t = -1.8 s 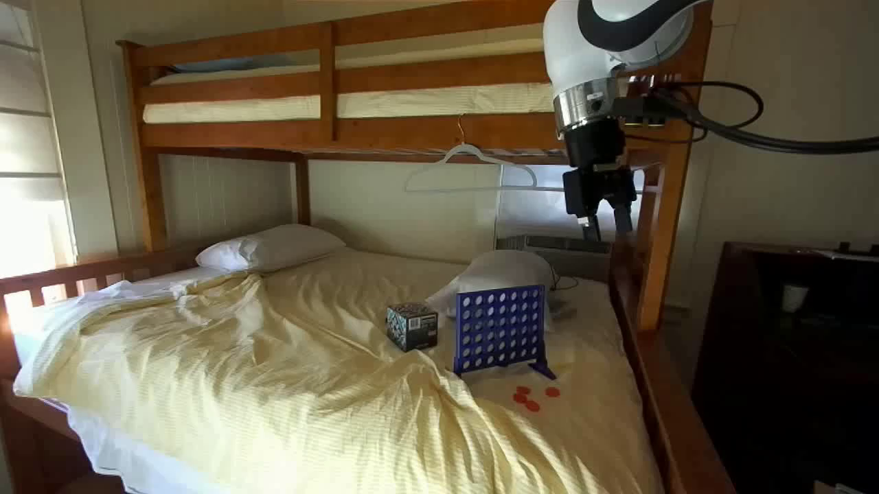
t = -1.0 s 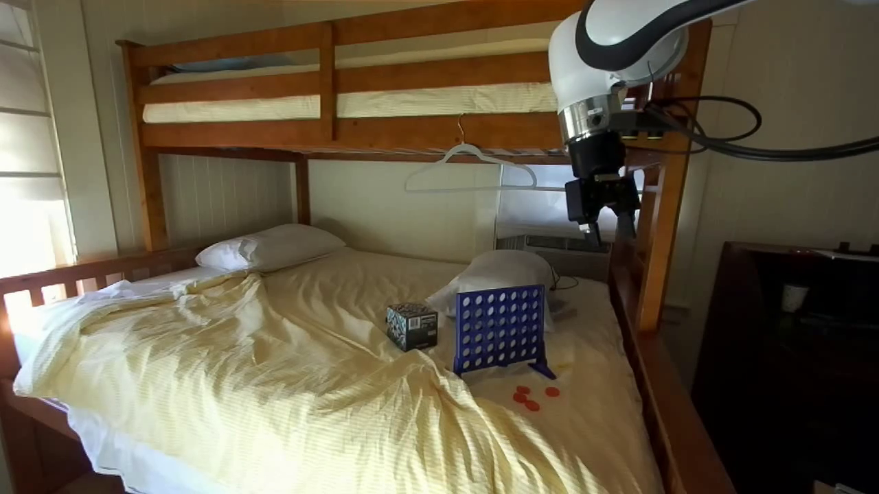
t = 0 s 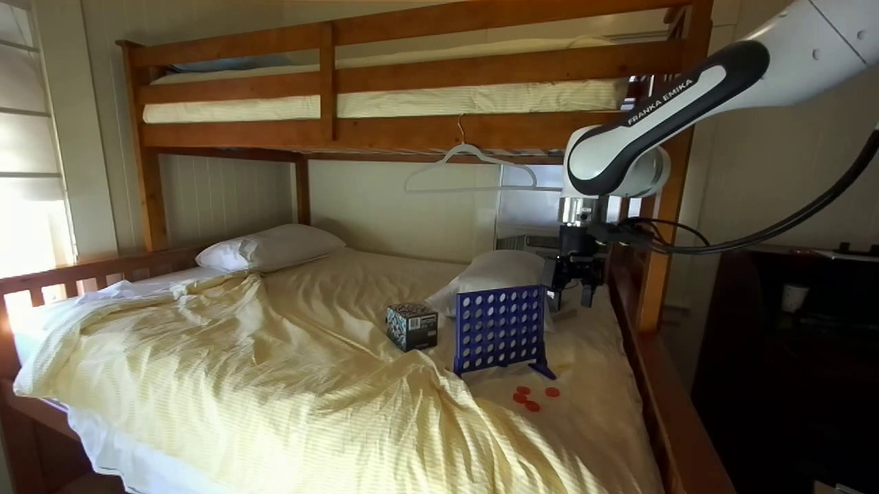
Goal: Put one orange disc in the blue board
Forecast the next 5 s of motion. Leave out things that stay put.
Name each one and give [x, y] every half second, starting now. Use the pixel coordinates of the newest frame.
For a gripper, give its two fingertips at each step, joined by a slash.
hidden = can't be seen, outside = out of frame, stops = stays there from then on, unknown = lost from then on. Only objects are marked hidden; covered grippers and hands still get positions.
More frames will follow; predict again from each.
gripper: [586, 306]/[556, 310] [585, 310]/[556, 315] [573, 321]/[544, 326] [559, 330]/[532, 336] [562, 349]/[536, 356] [566, 366]/[542, 374] [567, 376]/[544, 386] [563, 382]/[544, 391] stops

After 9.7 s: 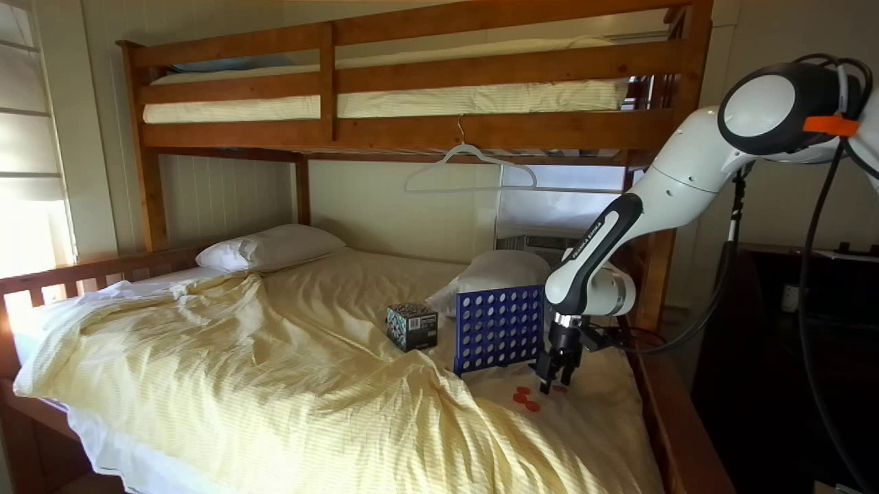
orange disc: [559, 388] [556, 392] [552, 397] [552, 396] [552, 395] [552, 395] [547, 397] [544, 391] [559, 381] [574, 356] [577, 313]
gripper: [565, 384]/[546, 392] [561, 387]/[547, 393] [555, 391]/[552, 393] [558, 387]/[547, 392] [560, 386]/[545, 392] [555, 393]/[551, 394] [553, 392]/[551, 393] [548, 383]/[547, 384] [564, 382]/[562, 382] [580, 350]/[578, 351] [579, 303]/[578, 304]

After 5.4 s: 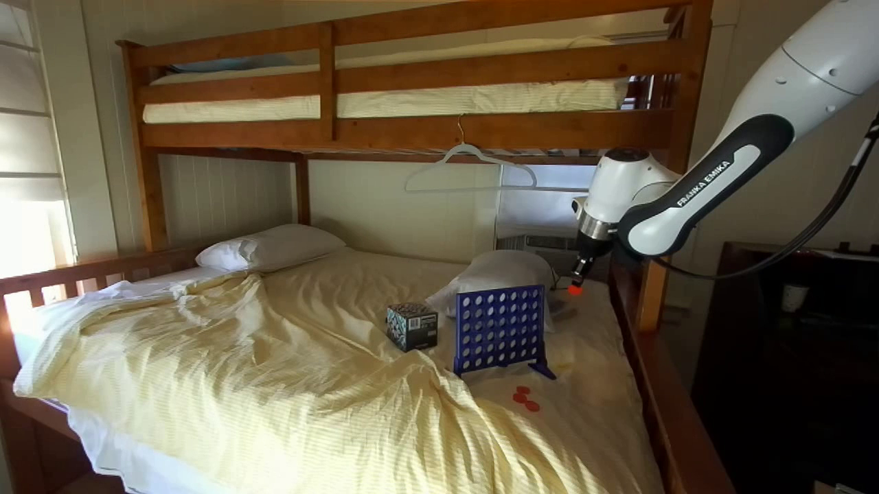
orange disc: [574, 290] [574, 284] [564, 277] [550, 263] [541, 271] [542, 276] [540, 280] [537, 282] [536, 286] [535, 302] [534, 340]
gripper: [577, 283]/[576, 284] [577, 280]/[576, 282] [563, 268]/[563, 270] [552, 256]/[553, 259] [540, 265]/[541, 267] [542, 270]/[543, 273] [539, 272]/[540, 275] [536, 276]/[537, 278] [533, 279]/[534, 281] [532, 277]/[536, 287] [532, 262]/[540, 287]

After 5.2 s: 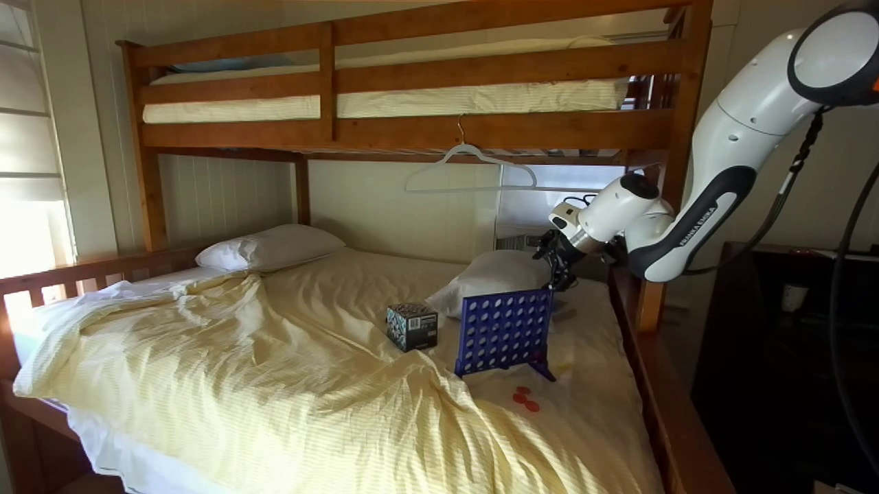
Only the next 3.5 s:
gripper: [535, 261]/[544, 289] [546, 271]/[549, 298] [550, 272]/[547, 296] [553, 269]/[547, 291] [555, 267]/[547, 287] [557, 274]/[548, 291] [564, 270]/[552, 280] [565, 270]/[550, 278]

